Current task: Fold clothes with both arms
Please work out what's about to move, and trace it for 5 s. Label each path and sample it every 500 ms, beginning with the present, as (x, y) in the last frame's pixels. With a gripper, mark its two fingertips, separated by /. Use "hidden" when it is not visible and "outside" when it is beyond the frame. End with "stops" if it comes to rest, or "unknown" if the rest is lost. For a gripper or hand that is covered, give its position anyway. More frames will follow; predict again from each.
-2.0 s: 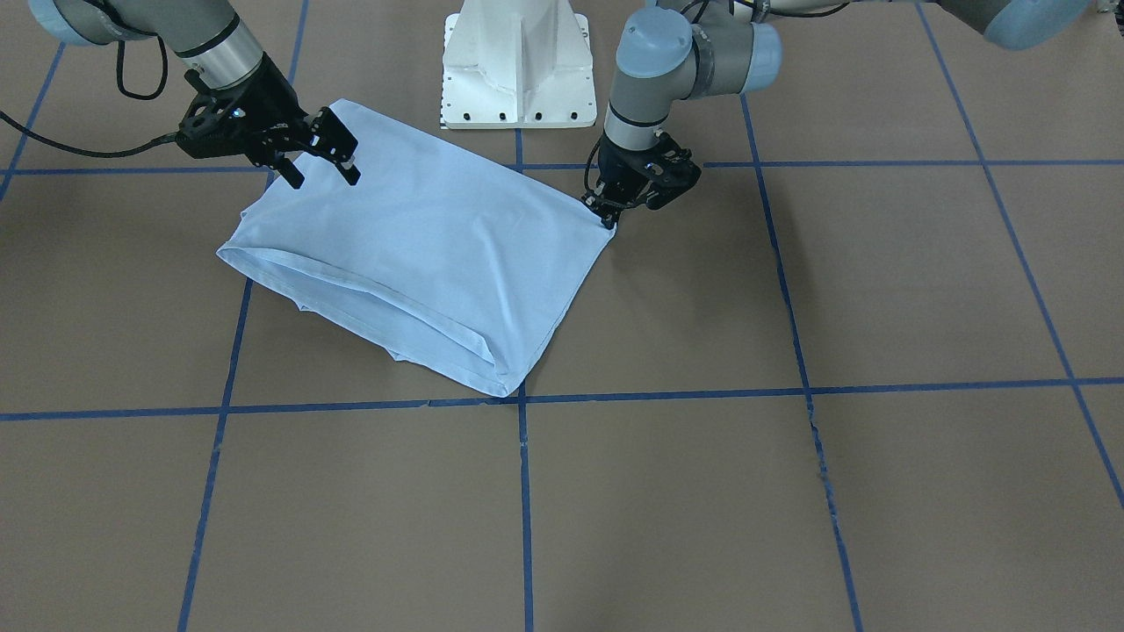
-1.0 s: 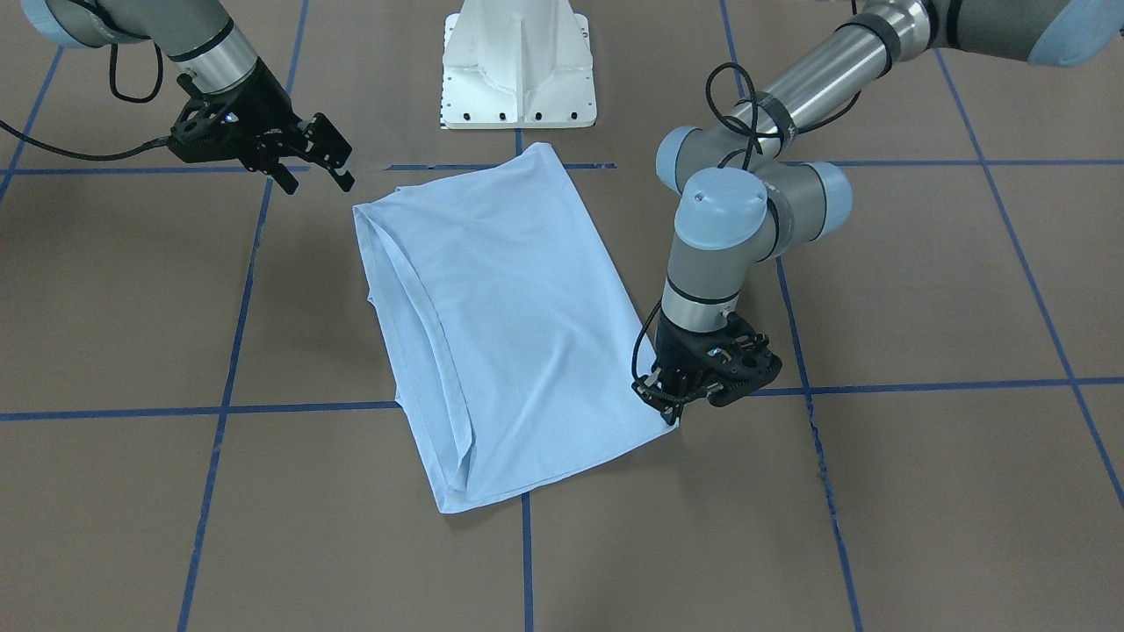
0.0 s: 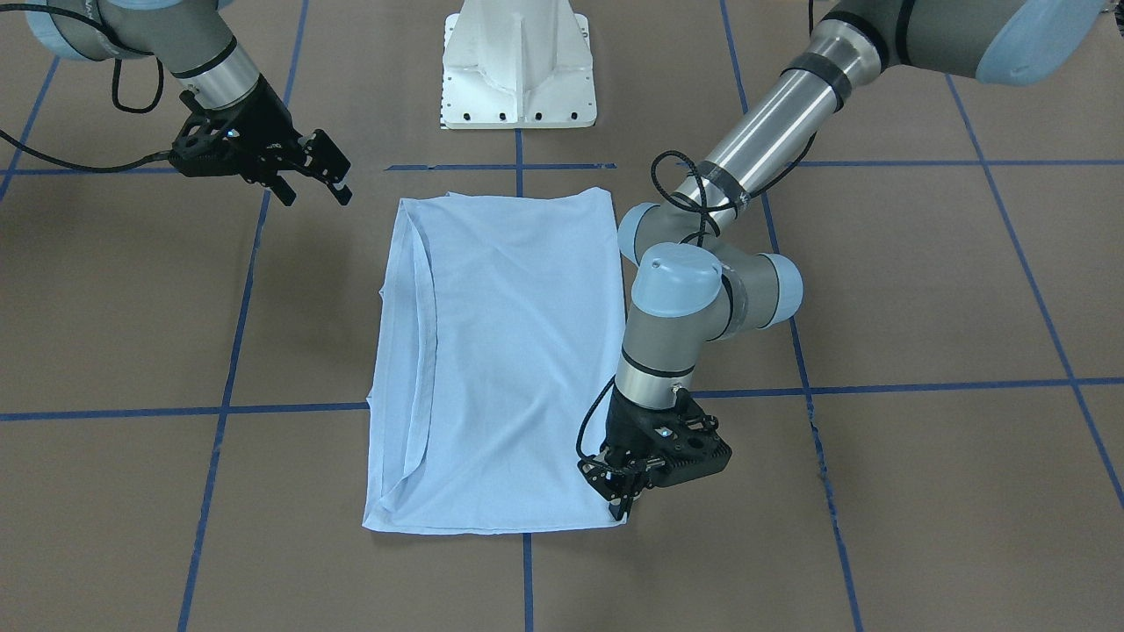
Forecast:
robot's left gripper: (620, 522)/(617, 523) (693, 524)/(634, 542) (723, 448)/(663, 464) (729, 396)/(668, 409) (725, 393)/(665, 405) stops
robot's right gripper: (349, 206)/(298, 207) (380, 236)/(327, 235) (427, 260)/(367, 259) (443, 267)/(382, 270) (436, 267)/(377, 272) (429, 267)/(371, 271) (421, 270)/(362, 273) (387, 275)/(325, 276) (370, 279)/(305, 281) (422, 310)/(358, 316) (428, 332)/(365, 337)

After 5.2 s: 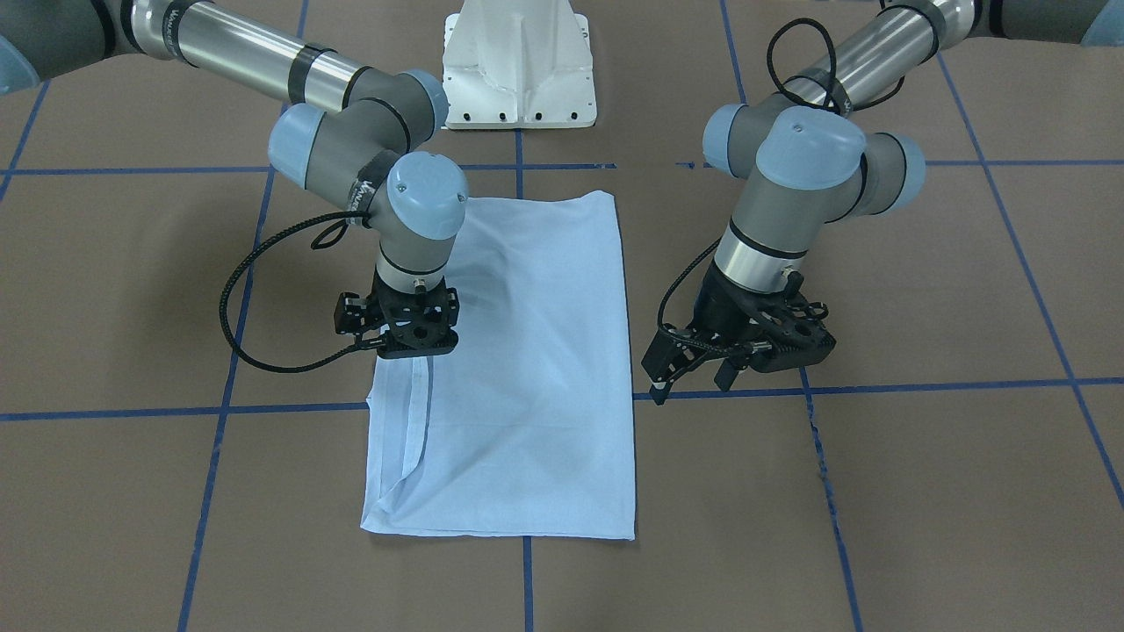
robot's left gripper: (718, 390)/(657, 401) (714, 390)/(654, 400) (710, 386)/(649, 395) (660, 323)/(605, 333) (622, 224)/(579, 240) (619, 199)/(580, 221) (619, 195)/(582, 217) (620, 201)/(588, 221) (607, 210)/(602, 214) (602, 208)/(601, 209) (601, 192)/(600, 192)
robot's right gripper: (423, 336)/(360, 341) (378, 362)/(312, 366) (337, 386)/(264, 393) (368, 351)/(296, 364) (366, 297)/(295, 307) (383, 278)/(314, 287) (385, 279)/(316, 285) (384, 280)/(315, 286) (383, 280)/(314, 287) (379, 281)/(310, 286) (413, 262)/(349, 261)

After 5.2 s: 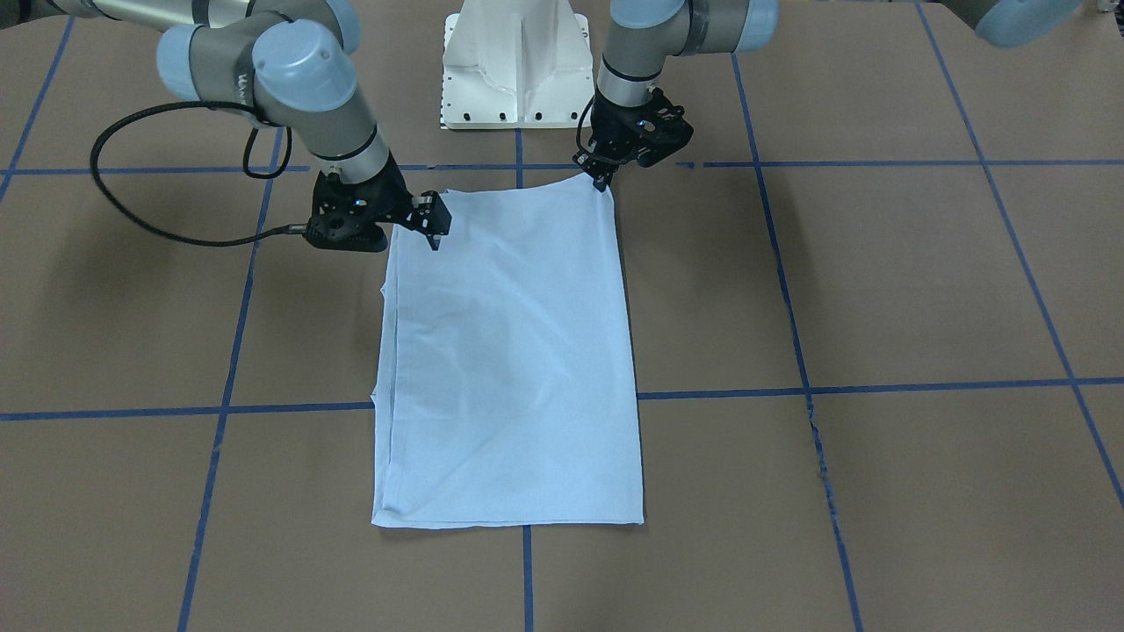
robot's right gripper: (434, 246)/(373, 242) (467, 212)/(415, 197) (458, 208)/(411, 189) (453, 207)/(407, 188) (455, 208)/(409, 189) (457, 209)/(410, 190) (462, 209)/(416, 190) (461, 212)/(415, 193) (458, 212)/(418, 195) (455, 212)/(426, 200) (445, 210)/(442, 209)

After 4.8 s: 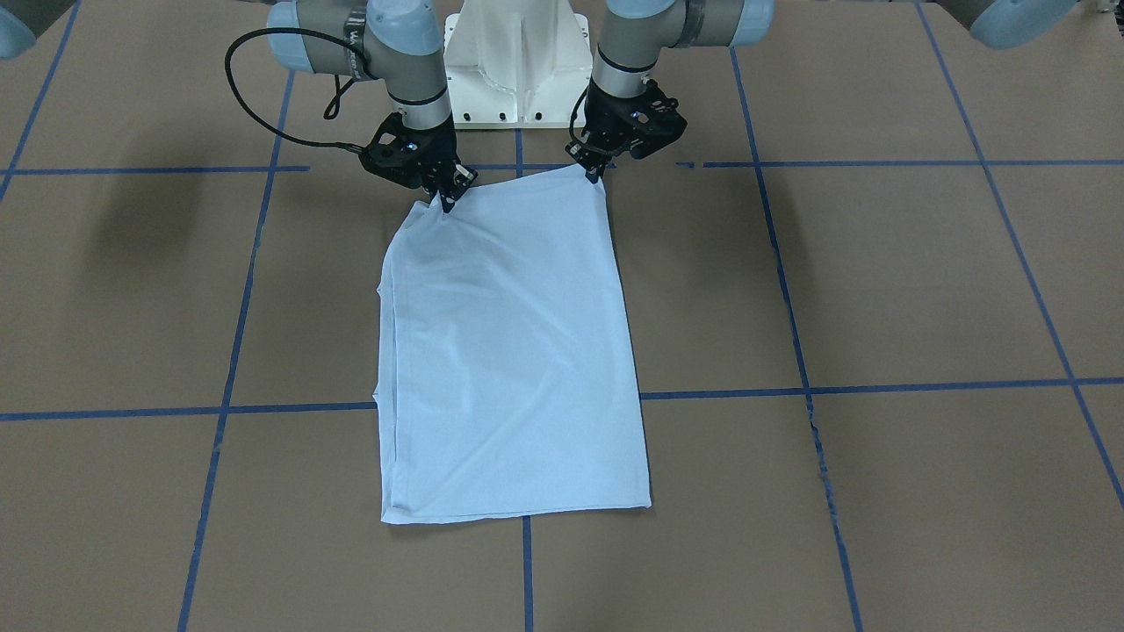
light blue shirt: (513, 351) (518, 322) (524, 293) (529, 261) (532, 275) (535, 306) (535, 316) (535, 321) stops
robot's left gripper: (592, 181)/(591, 181) (591, 176)/(589, 176) (588, 129)/(587, 129) (601, 89)/(600, 89) (615, 134)/(613, 135) (629, 214)/(627, 214) (659, 353)/(655, 355) (705, 385)/(660, 410) (778, 365)/(721, 383) (1008, 367)/(937, 373) outside
robot's right gripper: (449, 211)/(437, 206) (447, 209)/(444, 208) (455, 159)/(451, 158) (459, 124)/(456, 123) (460, 195)/(457, 194) (477, 259)/(474, 258) (477, 354)/(469, 351) (491, 422)/(438, 401) (477, 393)/(410, 374) (283, 371)/(199, 369) outside

